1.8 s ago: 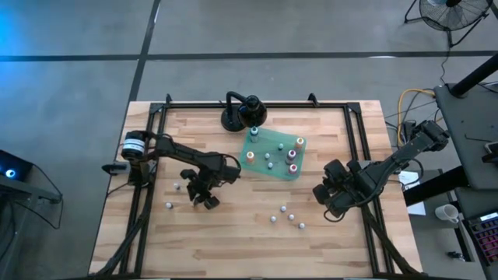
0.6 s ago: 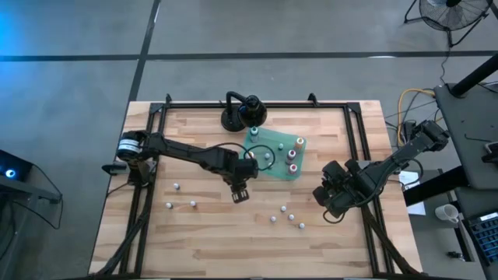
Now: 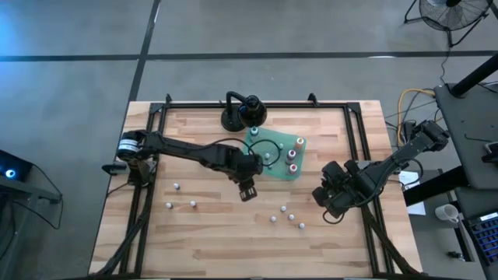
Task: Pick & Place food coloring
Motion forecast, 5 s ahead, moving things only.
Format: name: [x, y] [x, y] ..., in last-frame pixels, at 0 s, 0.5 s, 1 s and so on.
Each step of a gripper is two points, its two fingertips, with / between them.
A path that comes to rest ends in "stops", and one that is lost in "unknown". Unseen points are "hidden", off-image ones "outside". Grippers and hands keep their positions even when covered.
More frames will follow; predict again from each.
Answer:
robot's left gripper: [250, 180]/[251, 184] [253, 179]/[255, 183] [254, 178]/[255, 182] [259, 177]/[260, 181] [262, 179]/[263, 183] [266, 175]/[267, 179] [266, 172]/[267, 176] [264, 168]/[265, 172] [260, 162]/[260, 166] stops
robot's right gripper: [322, 179]/[324, 177] [321, 180]/[325, 177] [321, 180]/[324, 178] [320, 181]/[323, 178] [316, 183]/[319, 182] [307, 189]/[310, 187] [307, 190]/[309, 188] [306, 188]/[309, 186] [303, 190]/[306, 188] [303, 188]/[305, 187] [302, 186]/[305, 184]

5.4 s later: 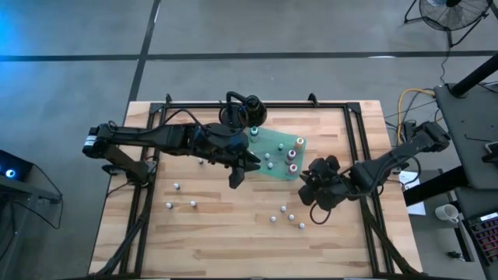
robot's right gripper: [300, 175]/[302, 173] [302, 158]/[304, 155] [303, 164]/[305, 160] [314, 174]/[316, 170] [316, 191]/[317, 188] [311, 218]/[312, 213] [311, 232]/[310, 223] [304, 230]/[303, 221] [301, 232]/[301, 224] [301, 228]/[301, 221] [302, 227]/[302, 221]

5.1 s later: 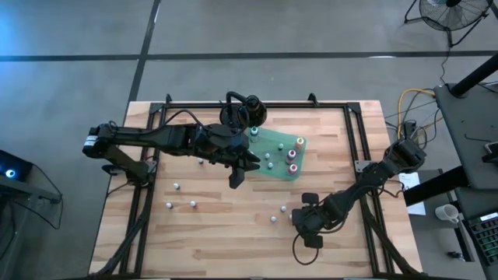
small white-capped food coloring bottle: hidden [296, 217] [300, 181] hidden hidden hidden hidden hidden [261, 146] stops
robot's left gripper: [259, 161]/[260, 165] [259, 161]/[260, 165] [261, 159]/[262, 164] [251, 141]/[252, 145] [225, 113]/[227, 117] [217, 118]/[219, 121] [216, 120]/[218, 123] stops
robot's right gripper: [302, 227]/[302, 221] [304, 223]/[304, 221] [305, 183]/[307, 182] [293, 138]/[295, 136] [279, 138]/[281, 137] [267, 140]/[268, 139] [264, 144]/[265, 142] [263, 145]/[265, 141] [265, 138]/[268, 135] [294, 161]/[294, 156] [309, 208]/[307, 202]

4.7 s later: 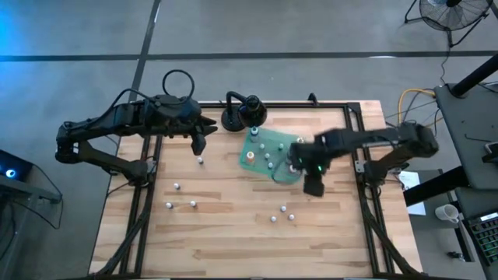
robot's right gripper: [307, 184]/[307, 179] [308, 216]/[306, 211] [295, 219]/[293, 214] [290, 221]/[288, 216] [293, 223]/[291, 218] [292, 221]/[291, 218] [290, 215]/[290, 213] [280, 166]/[281, 164] [271, 137]/[272, 136] [267, 146]/[267, 145] [265, 145]/[266, 143]

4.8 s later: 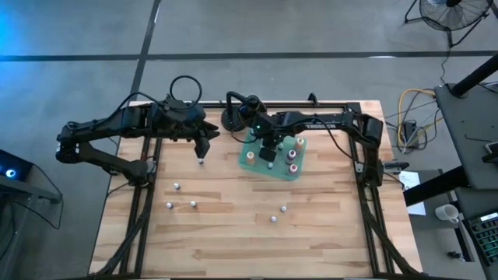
robot's right gripper: [266, 144]/[266, 143] [264, 143]/[265, 141] [267, 146]/[269, 141] [273, 155]/[273, 148] [293, 201]/[289, 194] [285, 209]/[282, 202] [285, 215]/[282, 208] [285, 213]/[283, 207] [285, 212]/[283, 208] [285, 211]/[284, 209] [279, 179]/[279, 177]

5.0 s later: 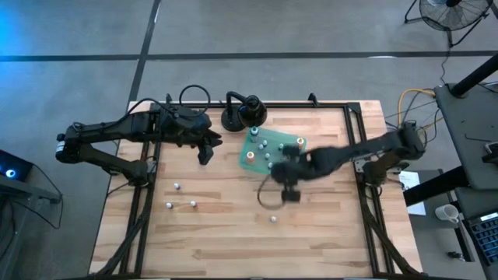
robot's left gripper: [221, 137]/[222, 140] [222, 136]/[223, 140] [221, 137]/[223, 140] [221, 137]/[222, 141] [220, 137]/[222, 141] [220, 137]/[222, 141] [220, 137]/[222, 141] [221, 138]/[222, 142] [221, 144]/[222, 148] stops
robot's right gripper: [279, 179]/[279, 177] [277, 148]/[278, 147] [274, 154]/[274, 152] [271, 153]/[271, 151] [269, 151]/[270, 150] [272, 153]/[275, 148] [269, 149]/[271, 143] [273, 178]/[271, 171] [289, 212]/[283, 205] [281, 220]/[275, 212] [275, 222]/[269, 213]

